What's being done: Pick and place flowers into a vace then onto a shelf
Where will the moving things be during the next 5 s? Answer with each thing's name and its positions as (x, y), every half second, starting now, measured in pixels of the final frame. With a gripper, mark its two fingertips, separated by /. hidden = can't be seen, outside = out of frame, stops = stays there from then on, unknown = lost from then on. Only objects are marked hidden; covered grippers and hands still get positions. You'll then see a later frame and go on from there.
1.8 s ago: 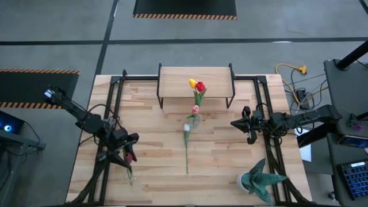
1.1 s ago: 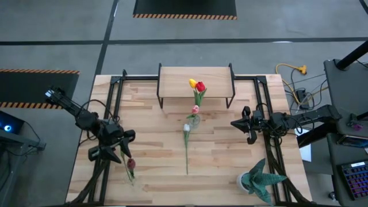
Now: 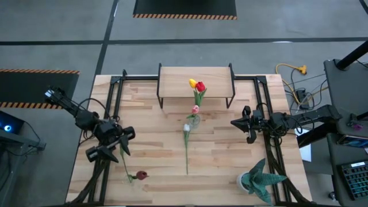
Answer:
robot's left gripper: (126, 153)/(116, 159) (126, 147)/(108, 157) (130, 151)/(114, 161) (136, 156)/(122, 165) (131, 157)/(117, 163) (124, 153)/(106, 158) (126, 158)/(112, 161) (126, 153)/(109, 157) (116, 146)/(95, 152) (122, 139)/(103, 150) (118, 119)/(106, 132)

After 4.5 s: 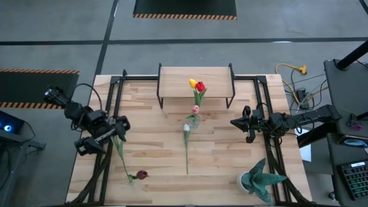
black tulip: (120, 151) (120, 151) (120, 151) (121, 152) (121, 156) (122, 161) stops
robot's left gripper: (122, 139)/(103, 150) (118, 119)/(106, 132) (120, 124)/(112, 136) (122, 129)/(115, 140) (123, 134)/(115, 144) (125, 144)/(118, 154) (125, 150)/(117, 160) (123, 140)/(114, 150) (142, 135)/(137, 147) (174, 115)/(179, 122) (189, 133)/(197, 140)

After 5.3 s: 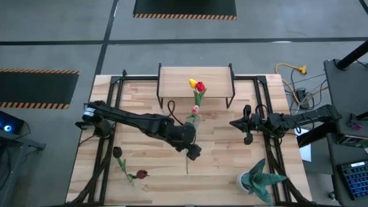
white tulip: (186, 143) (186, 143) (186, 143) (186, 143) (186, 143) (186, 143) (185, 144) (185, 145) (194, 148) (210, 140) (202, 129)
robot's left gripper: (190, 146)/(198, 153) (183, 147)/(194, 150) (185, 148)/(195, 148) (184, 144)/(194, 144) (185, 144)/(195, 145) (184, 144)/(193, 143) (185, 144)/(187, 145) (187, 147)/(187, 147) (189, 151)/(190, 151) (210, 144)/(210, 144) (210, 130)/(210, 131)

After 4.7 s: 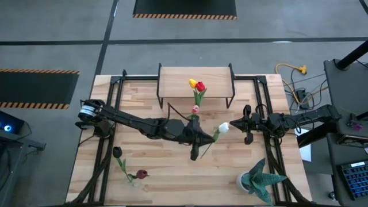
white tulip: (216, 136) (195, 125) (175, 113) (170, 100) (179, 97) (183, 98) (184, 98) (185, 95) (187, 97) (189, 99) (191, 102)
robot's left gripper: (214, 138)/(214, 138) (207, 124)/(207, 124) (177, 116)/(177, 116) (170, 99)/(170, 100) (181, 97)/(181, 97) (185, 99)/(185, 99) (185, 99)/(185, 99) (186, 96)/(186, 96) (188, 98)/(188, 98) (189, 98)/(189, 99) (192, 103)/(192, 103)

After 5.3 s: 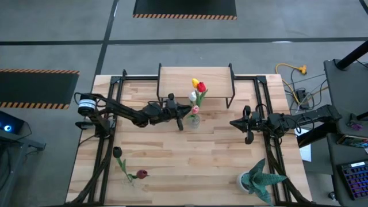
robot's left gripper: (193, 105)/(193, 105) (194, 107)/(194, 108) (192, 103)/(194, 110) (180, 102)/(183, 110) (167, 106)/(167, 113) (157, 112)/(157, 117) (148, 117)/(148, 117) stops
robot's right gripper: (230, 123)/(230, 123) (230, 123)/(230, 123) (230, 123)/(230, 123) (230, 122)/(230, 122) (231, 117)/(231, 117) (229, 118)/(229, 113) (215, 120)/(217, 112) (197, 125)/(202, 118) (190, 123)/(198, 115) (187, 124)/(196, 115) (186, 121)/(195, 113)

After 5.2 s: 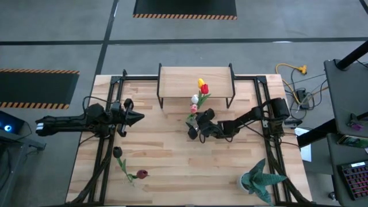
white tulip: (194, 106) (194, 105) (195, 104) (202, 74) (213, 59) (217, 56) (219, 57) stops
clear glass vase: (193, 120) (192, 120) (190, 118) (199, 92) (209, 77) (212, 76) stops
yellow tulip: (200, 93) (200, 93) (201, 89) (214, 61) (227, 49) (231, 48) (232, 49) stops
bright red tulip: (202, 97) (202, 97) (204, 96) (213, 68) (224, 54) (228, 52) stops
pink tulip: (193, 112) (193, 111) (199, 111) (202, 85) (211, 69) (215, 66) stops
robot's right gripper: (186, 122)/(194, 113) (186, 121)/(192, 114) (183, 118)/(189, 111) (192, 88)/(201, 82) (205, 77)/(214, 73) (207, 74)/(216, 72) (205, 75)/(218, 71) (211, 82)/(223, 74) (209, 109)/(212, 101) (227, 119)/(227, 119) (237, 125)/(237, 124)

